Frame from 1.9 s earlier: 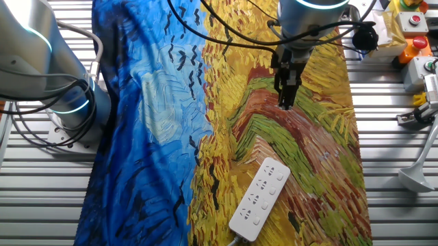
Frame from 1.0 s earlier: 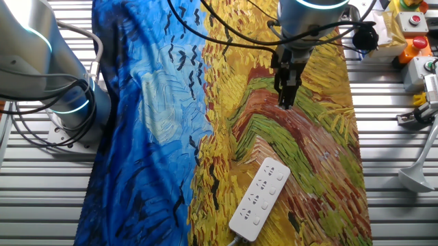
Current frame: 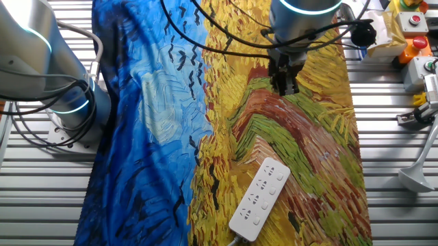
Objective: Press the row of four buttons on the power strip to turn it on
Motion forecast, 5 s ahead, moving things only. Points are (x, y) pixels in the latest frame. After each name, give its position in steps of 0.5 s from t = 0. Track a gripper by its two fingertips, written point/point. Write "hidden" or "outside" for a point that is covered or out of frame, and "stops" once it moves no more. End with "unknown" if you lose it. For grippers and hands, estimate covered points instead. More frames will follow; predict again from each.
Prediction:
gripper: (274, 87)/(275, 91) (266, 96)/(266, 96) (258, 112)/(258, 112) (254, 116)/(254, 116) (253, 117)/(253, 117) (241, 137)/(249, 145) (232, 143)/(253, 160) (231, 140)/(256, 163) (223, 166)/(254, 194) (218, 173)/(252, 198) (219, 172)/(252, 198)

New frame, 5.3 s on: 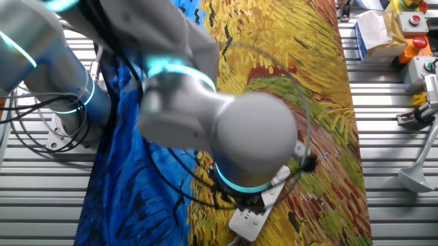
gripper: (219, 181)/(251, 206) (218, 192)/(251, 214) (221, 196)/(255, 217) (222, 197)/(256, 218) (221, 198)/(255, 218) (221, 201)/(255, 221) (222, 202)/(256, 222) (221, 202)/(255, 222) (223, 203)/(257, 223) (223, 202)/(257, 223) (221, 197)/(256, 218)

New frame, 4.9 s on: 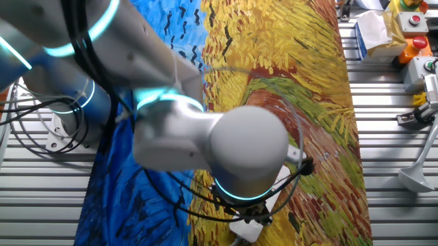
gripper: (223, 198)/(257, 219) (218, 187)/(253, 208) (217, 183)/(251, 207) (226, 186)/(262, 207) (237, 185)/(273, 203) (234, 186)/(269, 205) (230, 186)/(264, 205) stops

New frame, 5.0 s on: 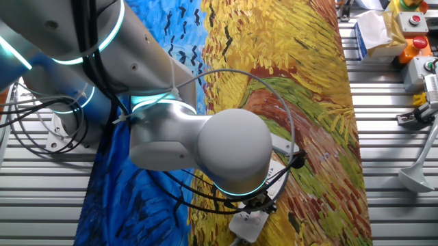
gripper: (229, 188)/(262, 206) (230, 188)/(264, 206) (232, 188)/(266, 206) (232, 188)/(265, 206) (231, 188)/(265, 206) (223, 180)/(259, 199) (224, 185)/(261, 204) (223, 183)/(260, 203) (237, 174)/(271, 192) (245, 177)/(273, 192) (242, 176)/(274, 193)

